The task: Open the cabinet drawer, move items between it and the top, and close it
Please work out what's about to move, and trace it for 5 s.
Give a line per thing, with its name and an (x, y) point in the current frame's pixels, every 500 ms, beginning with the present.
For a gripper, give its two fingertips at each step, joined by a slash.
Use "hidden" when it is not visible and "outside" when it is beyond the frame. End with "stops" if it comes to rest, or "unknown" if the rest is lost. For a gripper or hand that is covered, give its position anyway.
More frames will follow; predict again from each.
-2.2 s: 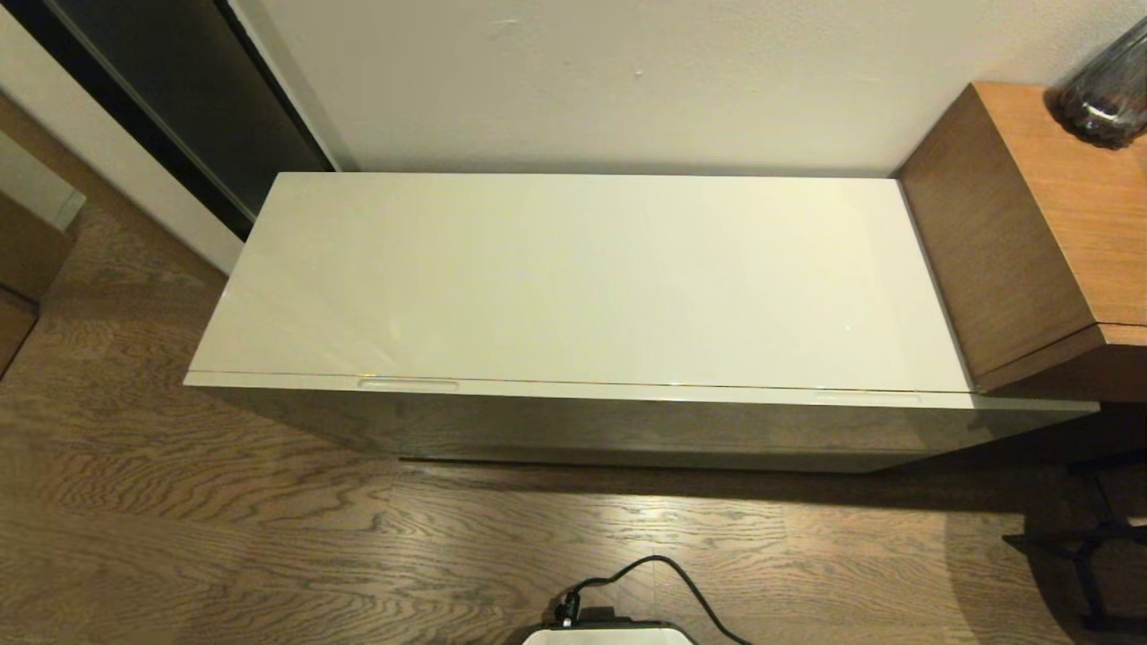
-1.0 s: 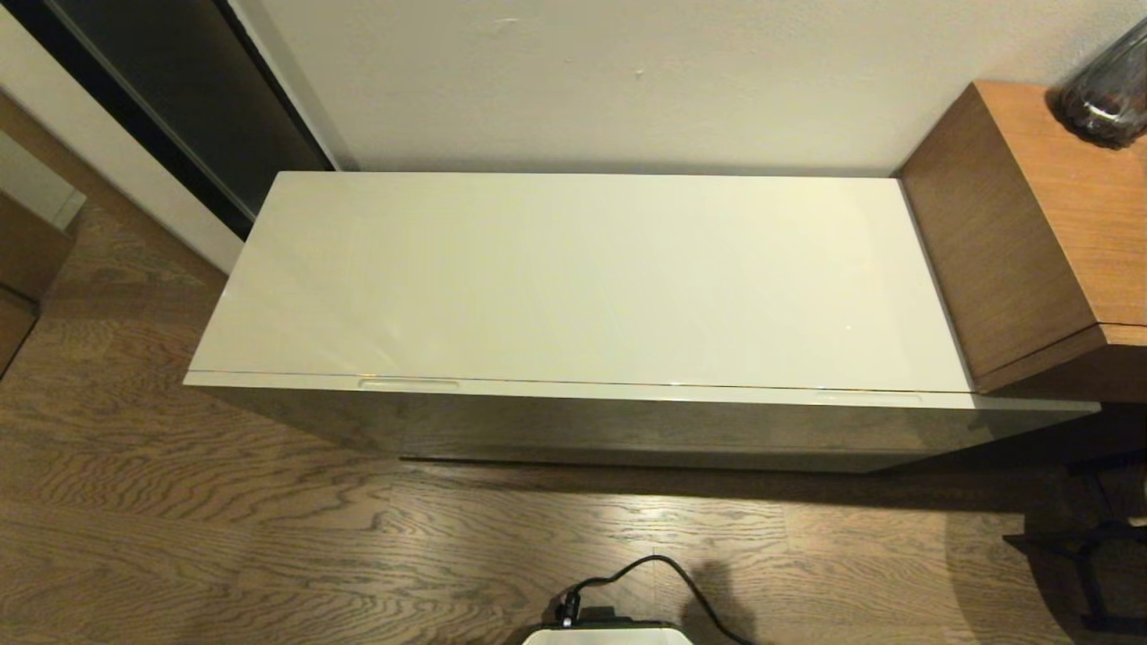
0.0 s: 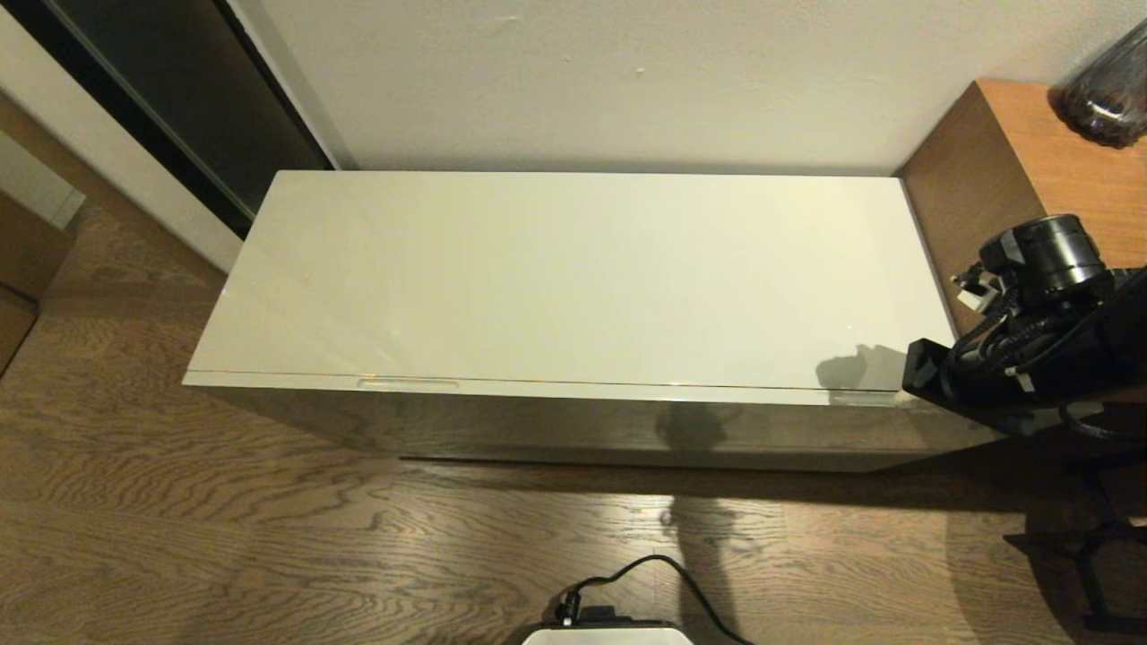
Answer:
white cabinet drawer: (636, 419) (636, 419) (636, 422) (632, 446) (627, 489) (625, 510) (624, 531) stops
black tape roll: hidden hidden hidden hidden (770, 474) (775, 506) (781, 537) (781, 541) (781, 541) (781, 541) hidden
wrapped white slippers: hidden hidden hidden hidden (828, 490) (836, 520) (843, 550) stops
patterned tissue pack: hidden hidden hidden hidden (743, 440) (747, 466) (750, 491) stops
robot's right gripper: (890, 398)/(892, 399) (870, 389)/(872, 390) (859, 401)/(862, 402) (868, 487)/(870, 488) (930, 554)/(934, 556) (989, 547)/(993, 547) (870, 426)/(872, 426) (854, 436)/(857, 435) (857, 505)/(860, 504) (810, 543)/(820, 541) (760, 587)/(827, 579)

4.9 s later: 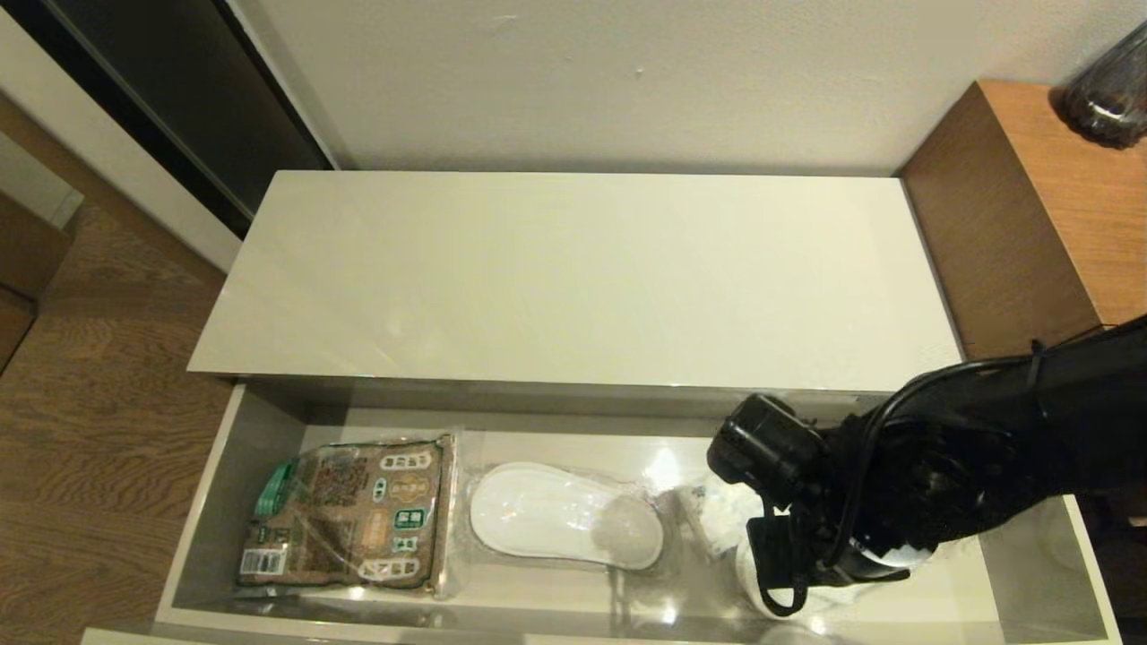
robot's right gripper: (763, 568)/(821, 562) (751, 592)/(834, 594) (761, 572)/(850, 570) (780, 565)/(877, 554) (769, 544)/(867, 534) (748, 505)/(842, 502) (757, 546)/(851, 540) (757, 575)/(849, 568) (754, 575)/(838, 563) (747, 558)/(824, 542) (737, 538)/(812, 521)

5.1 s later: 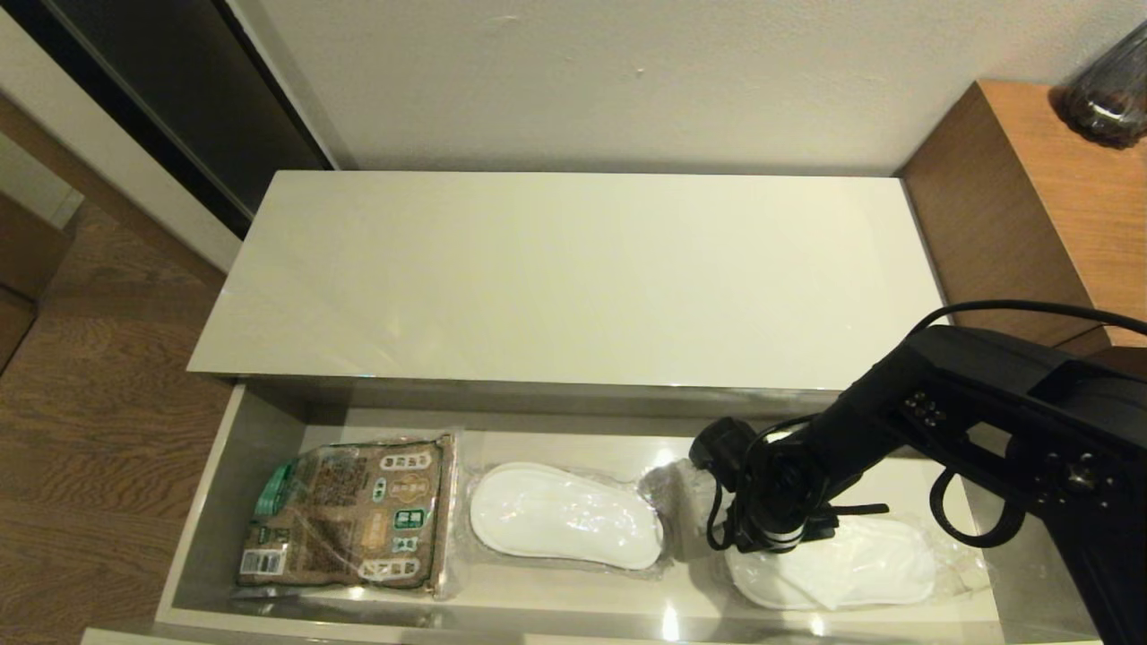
black tape roll: hidden hidden hidden hidden hidden (815, 513) (831, 501) (850, 506) (837, 441) (824, 376) (812, 319)
robot's right gripper: (737, 538)/(812, 521) (736, 536)/(810, 518) (734, 530)/(807, 512) (746, 525)/(802, 512) (774, 524)/(777, 523) (783, 513)/(786, 512) (796, 500)/(799, 500) (815, 507)/(818, 507) (819, 407)/(823, 406) (805, 318)/(808, 317) (773, 315)/(817, 303)

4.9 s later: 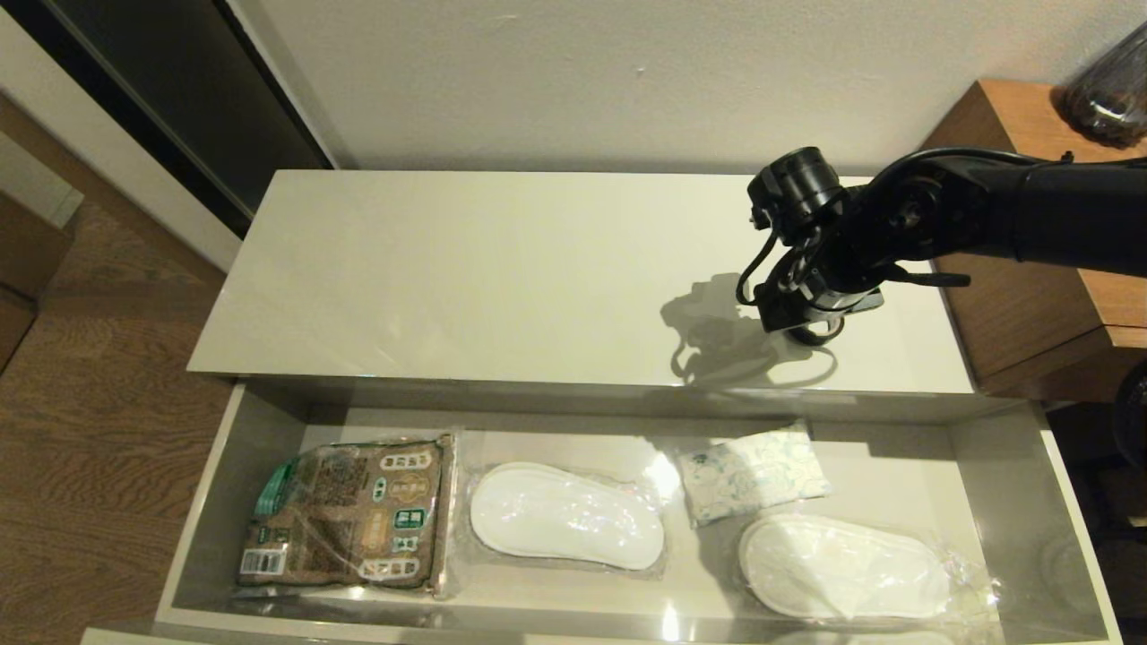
white cabinet drawer: (624, 534) (624, 534) (624, 534) (624, 534) (624, 534) (624, 534) (624, 534) (624, 534) (624, 527) (625, 475) (630, 440)
wrapped white slippers: (849, 570) (849, 570) (849, 570) (849, 570) (849, 570) (849, 570) (849, 570) (849, 570) (846, 557) (824, 469) (810, 414)
patterned tissue pack: (753, 473) (753, 473) (753, 473) (753, 473) (753, 473) (753, 473) (753, 473) (753, 473) (751, 464) (744, 417) hidden
robot's right gripper: (775, 313)/(813, 303) (799, 349)/(880, 332) (852, 493)/(913, 487) (928, 627)/(932, 627) outside outside outside outside outside (795, 577)/(798, 578) (801, 514)/(804, 515)

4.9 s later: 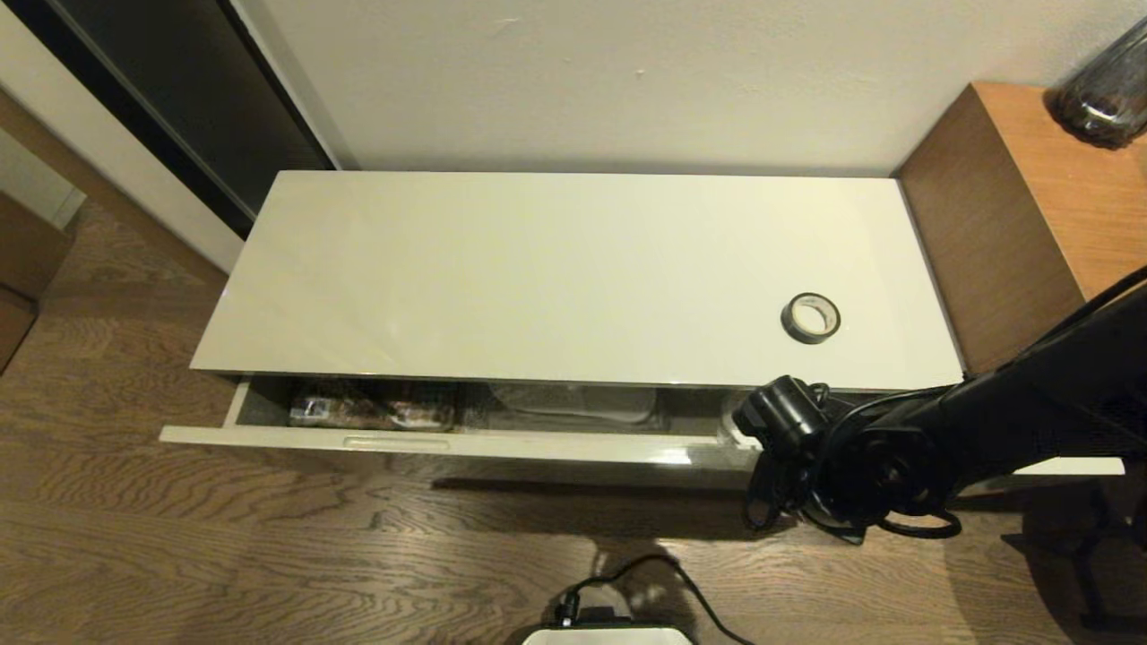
white cabinet drawer: (629, 443) (632, 431) (635, 422) stops
robot's right gripper: (789, 513)/(791, 514) (812, 458)/(814, 459) (823, 408)/(826, 408) (848, 396)/(851, 397) (1036, 435)/(1041, 436) outside outside outside outside outside outside

